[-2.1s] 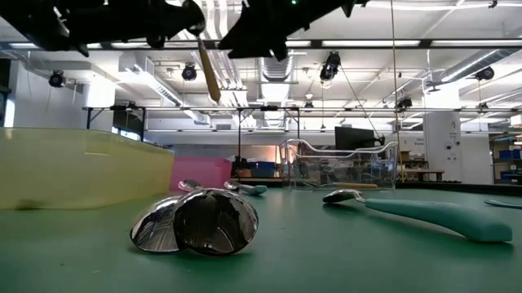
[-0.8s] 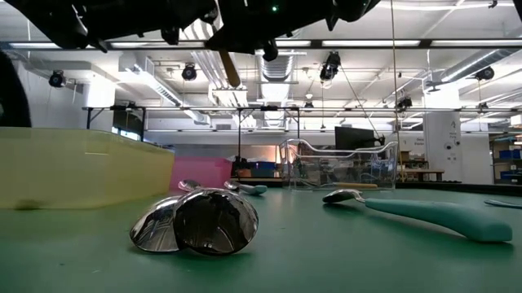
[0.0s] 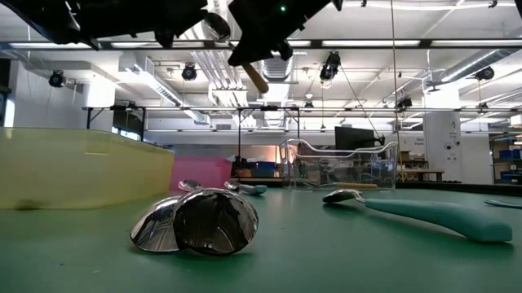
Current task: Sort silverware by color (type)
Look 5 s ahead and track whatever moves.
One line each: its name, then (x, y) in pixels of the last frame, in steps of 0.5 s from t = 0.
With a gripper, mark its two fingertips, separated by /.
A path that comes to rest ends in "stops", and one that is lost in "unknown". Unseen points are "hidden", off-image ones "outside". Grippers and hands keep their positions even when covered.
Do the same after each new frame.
spoon with light wooden handle: (235, 52) (268, 62) (310, 88) (327, 116) (337, 145) (338, 154) (335, 158) (331, 162) (330, 163) (332, 166) (332, 168)
robot's left gripper: (207, 13)/(206, 3) (200, 28)/(202, 17) (200, 29)/(202, 18) (199, 30)/(202, 21) (196, 37)/(200, 29) (195, 39)/(200, 31) stops
robot's right gripper: (231, 63)/(232, 64) (264, 73)/(265, 73) (312, 97)/(313, 97) (338, 125)/(337, 125) (340, 153)/(339, 153) (338, 159)/(337, 159) (332, 162)/(332, 162) (327, 165)/(327, 165) (327, 165)/(326, 165) (333, 172)/(333, 172) (331, 174)/(331, 174)

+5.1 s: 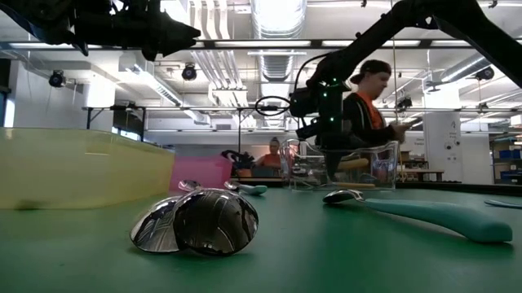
spoon with light wooden handle: (331, 168) (330, 167) (328, 181) stops
robot's left gripper: (195, 42)/(199, 34) (195, 42)/(199, 34) (195, 42)/(199, 34) (196, 47)/(200, 39) (200, 38)/(200, 26) (199, 35)/(197, 19) (193, 19)/outside outside outside outside outside
robot's right gripper: (331, 174)/(330, 174) (330, 174)/(330, 174) (329, 174)/(328, 173) (324, 157)/(325, 156) (312, 124)/(314, 124) (306, 110)/(307, 111) (307, 86)/(310, 88) (330, 65)/(348, 74) (366, 122)/(400, 126) (367, 169)/(403, 170) (347, 177)/(385, 180)

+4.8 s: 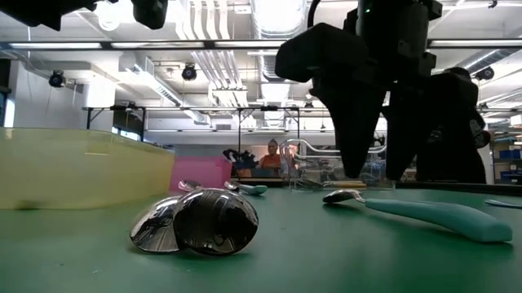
spoon with teal handle: (424, 215) (424, 215) (430, 211) (425, 192) (337, 149) (251, 105) (224, 68) (221, 54) (221, 55) (222, 51) (211, 55)
robot's left gripper: outside outside outside outside outside (186, 1)/outside (187, 1)/outside outside outside outside (191, 5)/(191, 5)
robot's right gripper: (356, 177)/(393, 179) (346, 185)/(384, 187) (360, 215)/(381, 216) (367, 213)/(369, 213) (289, 136)/(291, 137) (218, 102)/(218, 104) (206, 37)/(206, 39) (204, 25)/(203, 27) (204, 25)/(204, 27) (206, 24)/(202, 37) (218, 43)/(215, 61)

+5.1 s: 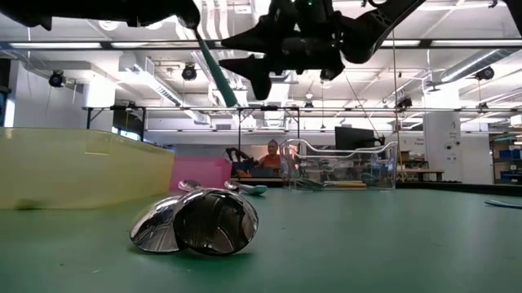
spoon with teal handle: (208, 56) (190, 85) (176, 113) (179, 130) (181, 138) (184, 139) (183, 142) (182, 144) (182, 146) (182, 153) (183, 155)
robot's left gripper: (189, 9)/(189, 9) (175, 54)/(175, 54) (163, 86)/(163, 86) (167, 101)/(167, 101) (172, 113)/(172, 113) (172, 114)/(172, 114) (168, 117)/(168, 117) (165, 120)/(165, 120) (163, 122)/(163, 122) (163, 128)/(163, 128) (163, 132)/(164, 132)
robot's right gripper: (222, 44)/(219, 62) (236, 58)/(241, 69) (237, 64)/(242, 74) (238, 66)/(243, 75) (239, 69)/(244, 78) stops

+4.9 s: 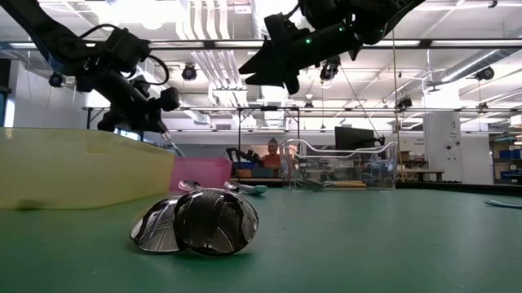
robot's left gripper: (163, 131)/(163, 131) (162, 133)/(164, 133) (164, 133)/(165, 133) (173, 119)/(174, 119) (195, 71)/(195, 70) (185, 40)/(185, 39) stops
robot's right gripper: (239, 72)/(245, 81) (239, 72)/(245, 81) (239, 72)/(245, 81) (236, 67)/(243, 80) (228, 55)/(236, 71) (231, 65)/(242, 79) (208, 109)/(221, 118) (202, 158)/(217, 162) (193, 178)/(206, 177) (197, 191)/(212, 189) (204, 195)/(212, 194)

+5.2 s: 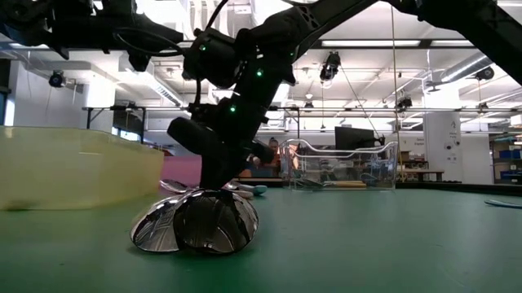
spoon with brown wooden handle: (205, 190) (208, 184) (232, 133) (274, 108) (318, 123) (346, 126) (347, 138) (339, 151) (332, 155) (331, 162) (332, 170)
robot's right gripper: (207, 196)/(210, 196) (209, 184)/(212, 184) (230, 135)/(233, 136) (275, 111)/(277, 112) (315, 124)/(316, 124) (347, 127)/(347, 126) (350, 137)/(349, 136) (344, 150)/(344, 149) (335, 155)/(335, 155) (329, 155)/(329, 155) (336, 160)/(335, 160)

